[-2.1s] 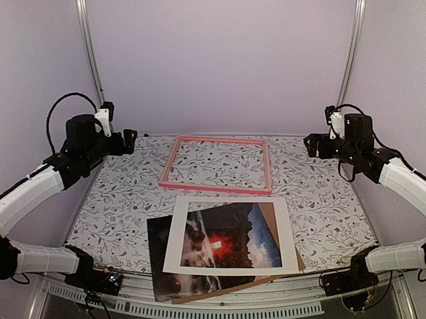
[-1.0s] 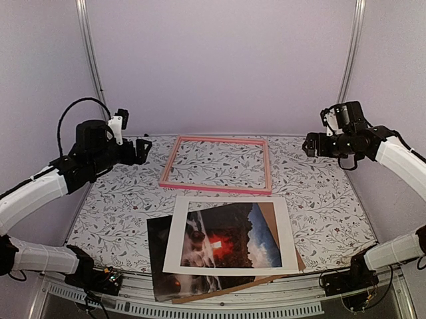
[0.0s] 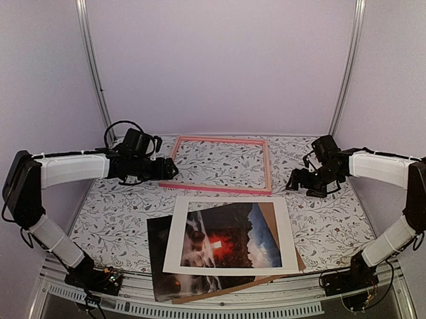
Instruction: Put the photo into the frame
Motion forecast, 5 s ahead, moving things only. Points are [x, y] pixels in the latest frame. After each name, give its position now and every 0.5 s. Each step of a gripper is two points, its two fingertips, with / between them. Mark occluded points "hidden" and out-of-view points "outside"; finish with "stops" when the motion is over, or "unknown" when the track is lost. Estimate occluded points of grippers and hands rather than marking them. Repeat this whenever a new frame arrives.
clear plastic sheet: [231, 233] [231, 233] [231, 233] [231, 233] [231, 233] [231, 233] [231, 233] [230, 232] [229, 230] [228, 228] [228, 223]
robot's left gripper: [160, 174]/[178, 172] [172, 205]/[189, 203] [183, 210]/[200, 209] [190, 206]/[207, 205] [190, 206]/[208, 205] [192, 208]/[209, 206] [192, 208]/[207, 204] [194, 202]/[204, 198] [199, 195]/[206, 192] [203, 191]/[205, 190] [203, 186]/[203, 186]
robot's right gripper: [287, 188]/[307, 194] [292, 201]/[313, 210] [293, 210]/[313, 219] [291, 208]/[310, 217] [291, 208]/[309, 216] [289, 208]/[307, 216] [290, 208]/[305, 217] [290, 209]/[305, 217] [289, 209]/[304, 217] [287, 209]/[303, 216] [286, 207]/[303, 215]

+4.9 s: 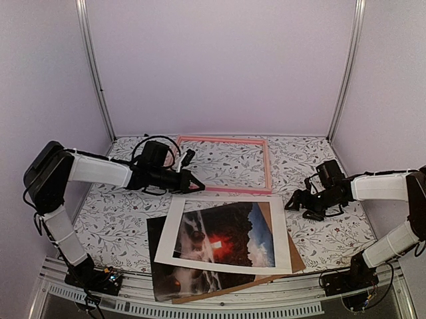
clear plastic sheet: [227, 226] [231, 214] [233, 201] [232, 197] [230, 192] [229, 187] [227, 179] [227, 172] [228, 171] [228, 167] [225, 160]
robot's left gripper: [204, 188]/[204, 188] [203, 176]/[203, 176] [193, 170]/[193, 170] [185, 167]/[185, 167] [181, 165]/[181, 165] [175, 167]/[177, 165] [166, 166]/[173, 159] [155, 152]/[169, 145] [159, 158]/[170, 156] [165, 165]/[170, 164] [164, 171]/[167, 170]
robot's right gripper: [286, 208]/[303, 216] [286, 202]/[306, 210] [283, 198]/[298, 204] [281, 199]/[287, 203] [282, 198]/[283, 198] [283, 186]/[283, 187] [282, 174]/[282, 174] [285, 168]/[285, 168] [286, 173]/[286, 173] [289, 166]/[289, 166] [288, 153]/[288, 153]

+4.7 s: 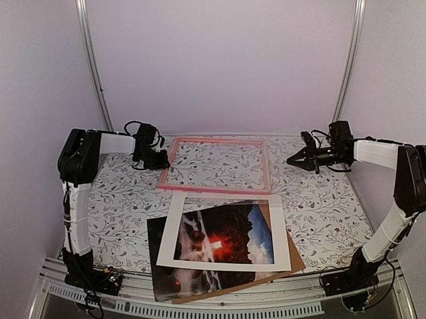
clear plastic sheet: [228, 165] [224, 157] [219, 148] [213, 148] [214, 161] [215, 166] stops
robot's left gripper: [165, 167]/[169, 166] [163, 174]/[168, 173] [155, 169]/[169, 167] [127, 150]/[143, 142] [129, 153]/[145, 145] [136, 159]/[152, 152] [142, 161]/[158, 155] [144, 161]/[160, 156] [145, 162]/[162, 157] [148, 164]/[165, 160] [150, 168]/[167, 164]
robot's right gripper: [289, 161]/[289, 162] [288, 144]/[288, 144] [264, 128]/[264, 128] [238, 118]/[238, 118] [249, 150]/[249, 150] [257, 158]/[258, 158] [256, 156]/[256, 156] [256, 149]/[256, 150] stops

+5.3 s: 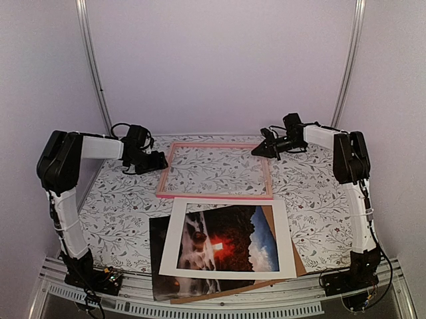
robot's left gripper: [151, 170]/[168, 166] [153, 170]/[169, 167] [154, 170]/[171, 167] [167, 167]/[183, 164] [188, 166]/[204, 165] [193, 172]/[209, 170] [193, 173]/[208, 172] [192, 173]/[208, 172] [192, 174]/[207, 173] stops
robot's right gripper: [253, 153]/[253, 154] [251, 155]/[251, 155] [250, 155]/[252, 159] [250, 155]/[255, 161] [250, 156]/[257, 163] [251, 158]/[261, 165] [252, 159]/[262, 165] [253, 159]/[264, 165] [256, 158]/[268, 163] stops

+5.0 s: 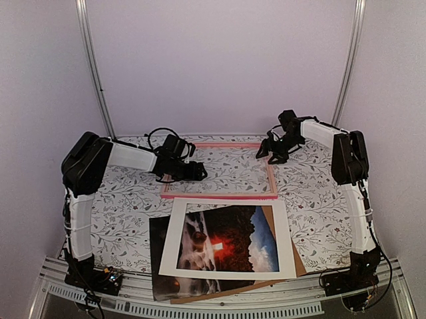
white mat board: [229, 236] [229, 236] [229, 236] [229, 236] [229, 236] [229, 236] [229, 236] [225, 234] [221, 232] [221, 234] [221, 222]
robot's left gripper: [190, 176]/[206, 176] [190, 176]/[206, 175] [191, 168]/[209, 167] [180, 162]/[198, 161] [165, 198]/[184, 198] [166, 205]/[185, 205] [167, 209]/[186, 208] [170, 209]/[187, 207] [169, 210]/[186, 207] [166, 209]/[184, 206] [162, 202]/[181, 200]
robot's right gripper: [258, 157]/[269, 163] [260, 154]/[272, 159] [268, 152]/[282, 157] [282, 184]/[297, 189] [286, 202]/[299, 208] [282, 205]/[294, 211] [277, 205]/[286, 211] [276, 204]/[282, 209] [276, 203]/[279, 206] [279, 199]/[279, 200] [276, 186]/[276, 186]

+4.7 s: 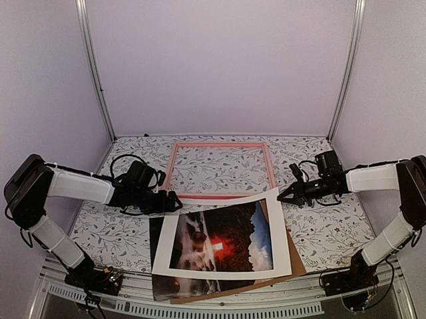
white mat board: [222, 235] [220, 212] [219, 189] [220, 175] [221, 173] [221, 170] [221, 168] stops
robot's left gripper: [163, 208]/[182, 206] [166, 187]/[184, 189] [161, 163]/[180, 165] [151, 163]/[173, 164] [151, 164]/[173, 166] [155, 168]/[176, 170] [158, 172]/[179, 173] stops
robot's right gripper: [279, 199]/[279, 199] [272, 176]/[272, 176] [266, 138]/[266, 138] [264, 134]/[264, 134] [268, 143]/[268, 143] [267, 143]/[267, 143] [268, 143]/[268, 143] [266, 134]/[266, 134] [264, 137]/[265, 138] [263, 147]/[265, 150] [264, 156]/[267, 159]

